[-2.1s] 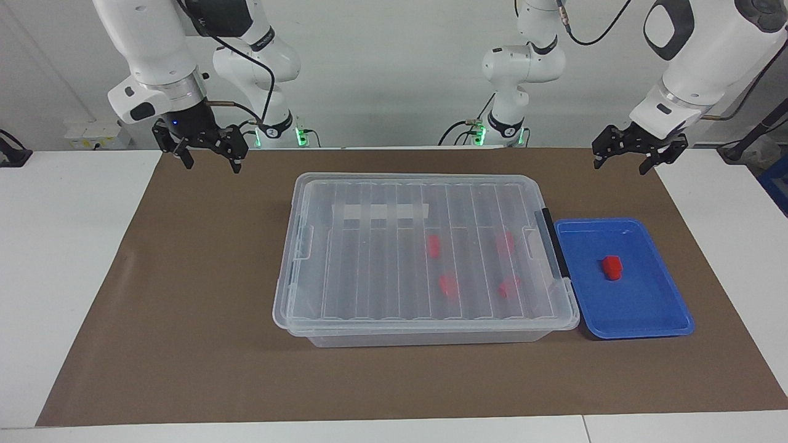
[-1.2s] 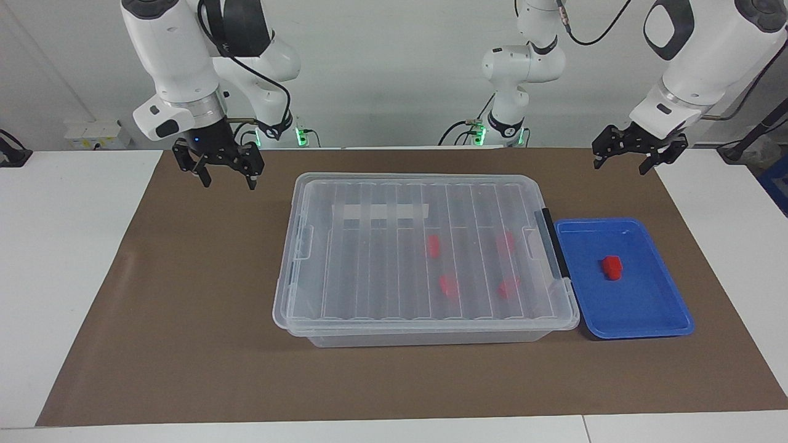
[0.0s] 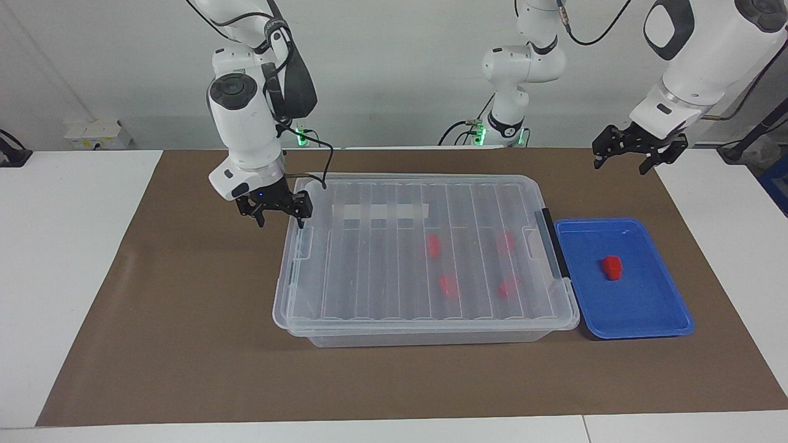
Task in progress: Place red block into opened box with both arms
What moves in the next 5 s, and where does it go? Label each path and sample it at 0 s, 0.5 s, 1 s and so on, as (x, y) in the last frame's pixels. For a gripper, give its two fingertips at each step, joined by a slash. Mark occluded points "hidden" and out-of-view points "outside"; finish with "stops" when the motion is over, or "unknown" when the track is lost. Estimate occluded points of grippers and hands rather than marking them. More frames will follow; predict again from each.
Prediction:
clear plastic lid: (422, 250) (417, 250) (372, 251) (332, 250) (318, 250) stops
robot's left gripper: (600, 165)/(642, 170) (600, 165)/(642, 170) (600, 165)/(642, 170) (621, 173)/(662, 173) (619, 225)/(657, 223) (612, 249)/(645, 245) (599, 258)/(633, 258) (598, 260)/(632, 260) (599, 262)/(631, 263) (598, 264)/(628, 264) (605, 266)/(617, 266)
robot's right gripper: (264, 224)/(300, 226) (254, 224)/(291, 225) (211, 231)/(249, 228) (175, 233)/(214, 226) (159, 233)/(198, 224) (161, 225)/(202, 219) (213, 201)/(254, 204) (207, 169)/(251, 175) (204, 165)/(248, 172) stops

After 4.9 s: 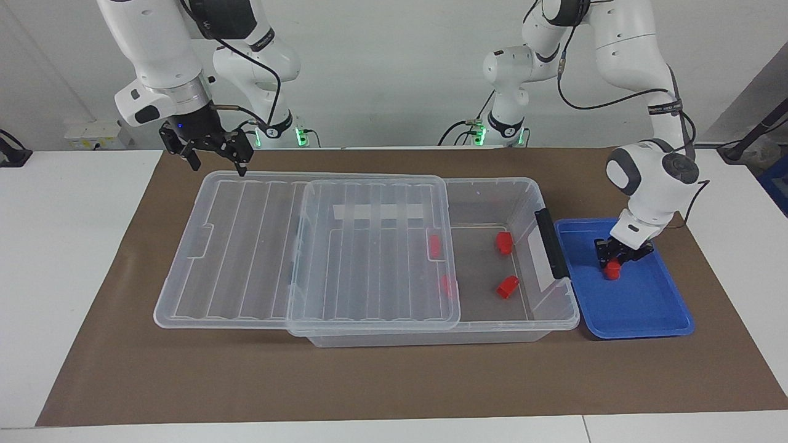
red block: (612, 268) (615, 261) (623, 231) (584, 216) (521, 227) (494, 240) (486, 251) stops
robot's left gripper: (605, 266)/(617, 266) (607, 258)/(619, 258) (614, 225)/(627, 224) (567, 212)/(578, 207) (509, 230)/(517, 223) (485, 238)/(493, 232) (473, 253)/(481, 247) (474, 258)/(482, 252) (470, 261)/(492, 245) (492, 246)/(516, 227) (562, 211)/(597, 198)
robot's right gripper: (199, 167)/(242, 173) (197, 168)/(241, 172) (197, 167)/(241, 172) (197, 167)/(241, 172) (195, 168)/(238, 173) (181, 175)/(224, 181) (169, 191)/(195, 195) (164, 203)/(164, 203) (156, 221)/(156, 222) (158, 228)/(159, 228) (179, 231)/(179, 231)

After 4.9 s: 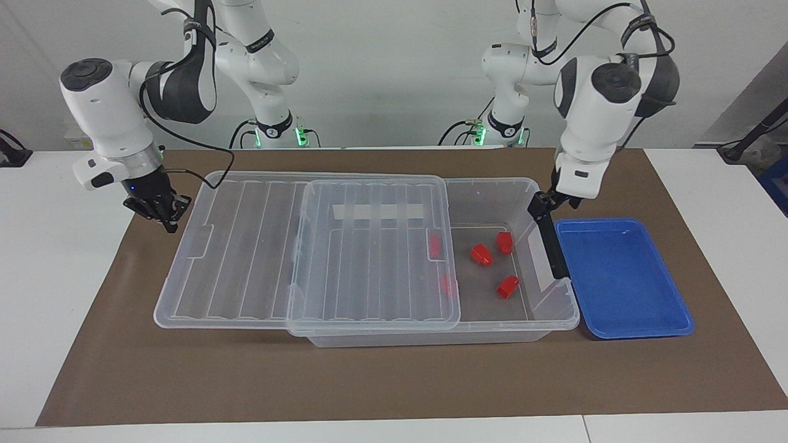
clear plastic lid: (313, 250) (314, 250) (314, 250) (316, 250) (344, 250) (381, 250) (411, 250) (419, 250) stops
robot's left gripper: (539, 222)/(571, 207) (603, 184)/(643, 180) (615, 181)/(656, 179) (628, 176)/(671, 177) (620, 180)/(662, 182) stops
robot's right gripper: (172, 230)/(172, 230) (203, 237)/(203, 237) (174, 235)/(175, 236) (179, 243)/(179, 243) (211, 244)/(211, 244) (246, 242)/(247, 242) (274, 239)/(274, 239) (281, 238)/(281, 238) (282, 238)/(282, 238) (260, 223)/(261, 223) (216, 195)/(246, 199)

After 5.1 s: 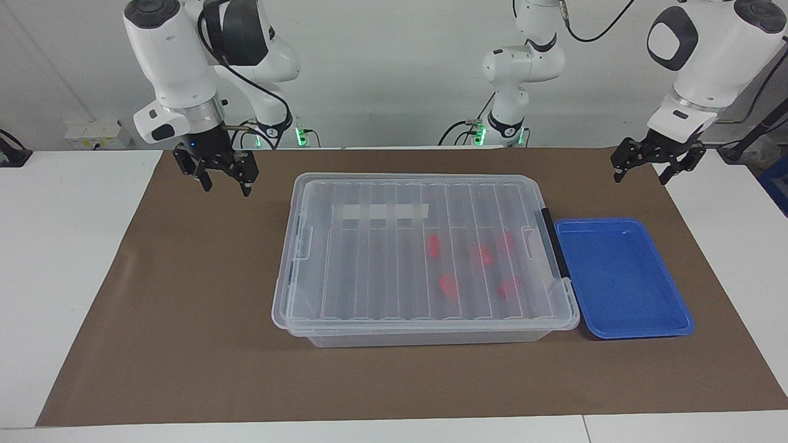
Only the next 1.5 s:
robot's right gripper: (211, 188)/(246, 193) (188, 159)/(233, 165) stops

